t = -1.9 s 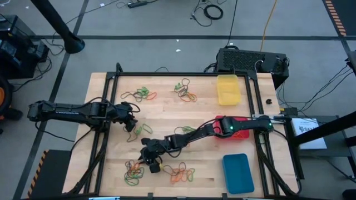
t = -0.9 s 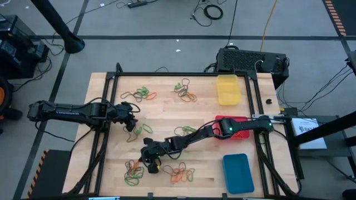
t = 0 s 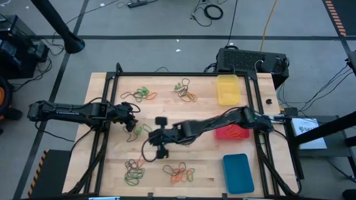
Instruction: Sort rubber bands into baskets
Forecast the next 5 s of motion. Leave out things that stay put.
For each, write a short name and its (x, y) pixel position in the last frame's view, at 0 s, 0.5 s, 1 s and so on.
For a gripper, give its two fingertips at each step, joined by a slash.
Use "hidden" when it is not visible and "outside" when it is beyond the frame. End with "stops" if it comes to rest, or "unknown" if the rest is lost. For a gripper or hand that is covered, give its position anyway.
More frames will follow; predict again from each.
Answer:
orange rubber band: (142, 160) hidden hidden hidden hidden (230, 128) stops
robot's left gripper: (135, 118)/(138, 121) (136, 117)/(139, 121) (140, 112)/(144, 114) (144, 107)/(148, 108) (150, 108)/(153, 108) (152, 117)/(155, 117) (152, 121)/(155, 122) (152, 123)/(155, 125) stops
robot's right gripper: (153, 138)/(153, 138) (199, 125)/(199, 125) (230, 119)/(230, 119) (232, 125)/(233, 125) (230, 131)/(232, 127) (207, 111)/(209, 108) (193, 100)/(195, 99) (191, 95)/(193, 94) (195, 97)/(197, 97) stops

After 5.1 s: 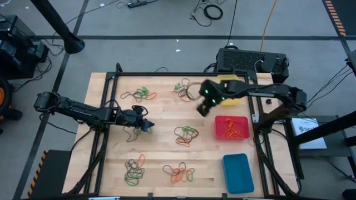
robot's left gripper: (152, 123)/(155, 125) (152, 122)/(155, 123) (152, 123)/(155, 124) (152, 122)/(155, 124) (151, 126)/(154, 128) (148, 131)/(150, 135) stops
robot's right gripper: (203, 107)/(203, 107) (226, 120)/(226, 120) (230, 122)/(232, 120) (228, 125)/(231, 122) (187, 155)/(187, 150) (178, 184)/(177, 178) (183, 185)/(182, 180) (184, 186)/(185, 184) (179, 186)/(179, 186) (191, 154)/(191, 154) (218, 126)/(218, 126)

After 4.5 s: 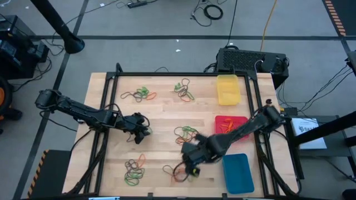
robot's left gripper: (148, 130)/(150, 135) (148, 131)/(149, 135) (145, 115)/(148, 118) (141, 95)/(144, 96) (139, 93)/(142, 94) (135, 97)/(139, 99) (135, 100)/(139, 102) stops
robot's right gripper: (191, 154)/(191, 154) (218, 126)/(218, 126) (226, 128)/(226, 128) (225, 129)/(225, 128) (218, 131)/(220, 128) (190, 131)/(190, 127) (185, 142)/(185, 138) (185, 149)/(185, 145) (180, 149)/(180, 146) (186, 148)/(187, 145) (187, 151)/(187, 151)

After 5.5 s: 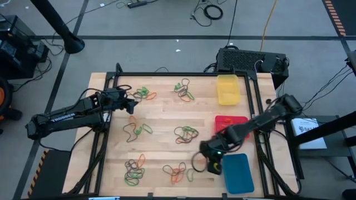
orange rubber band: (201, 161) hidden hidden hidden (228, 131) hidden (227, 130) stops
orange rubber band: (179, 177) (179, 177) (179, 177) (179, 177) (179, 177) (179, 177) (179, 177) (179, 177) (179, 177) (179, 175) (182, 168)
robot's left gripper: (135, 100)/(139, 102) (134, 98)/(138, 100) (136, 98)/(139, 100) (136, 98)/(140, 100) (136, 99)/(140, 101) (136, 99)/(140, 101) (135, 100)/(139, 103) (135, 101)/(139, 104) (135, 103)/(138, 106) (135, 105)/(139, 107) (145, 108)/(147, 110)
robot's right gripper: (212, 164)/(212, 164) (233, 165)/(233, 165) (232, 135)/(232, 135) (229, 125)/(229, 124) (223, 127)/(224, 124) (185, 160)/(184, 157) (181, 182)/(179, 178) (178, 180)/(177, 176) (182, 182)/(181, 179) (180, 181)/(180, 181) (192, 173)/(192, 173)

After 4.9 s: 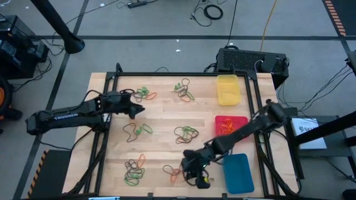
orange rubber band: (182, 168) hidden hidden hidden (228, 132) stops
robot's left gripper: (143, 107)/(145, 109) (153, 116)/(154, 118) (156, 113)/(157, 116) (149, 103)/(152, 106) (147, 98)/(151, 101) (141, 95)/(145, 97) (137, 92)/(141, 94) (135, 93)/(139, 97) stops
robot's right gripper: (187, 179)/(187, 179) (218, 140)/(218, 140) (228, 127)/(228, 127) (229, 130)/(229, 130) (220, 122)/(220, 119) (177, 94)/(178, 92) (151, 98)/(152, 94) (148, 101)/(151, 93) (145, 100)/(149, 94) (150, 100)/(152, 96) (155, 100)/(155, 100)

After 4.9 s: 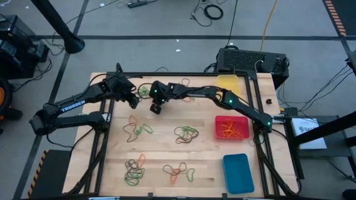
orange rubber band: hidden (151, 99) hidden hidden (158, 111) hidden hidden hidden hidden hidden hidden
robot's right gripper: (153, 101)/(153, 101) (162, 96)/(162, 96) (149, 102)/(151, 96) (153, 106)/(155, 102) (170, 106)/(170, 106) (172, 109)/(171, 109) (158, 115)/(158, 112) (156, 121)/(158, 114) (156, 118)/(158, 115) (166, 114)/(166, 114) (204, 114)/(204, 114)

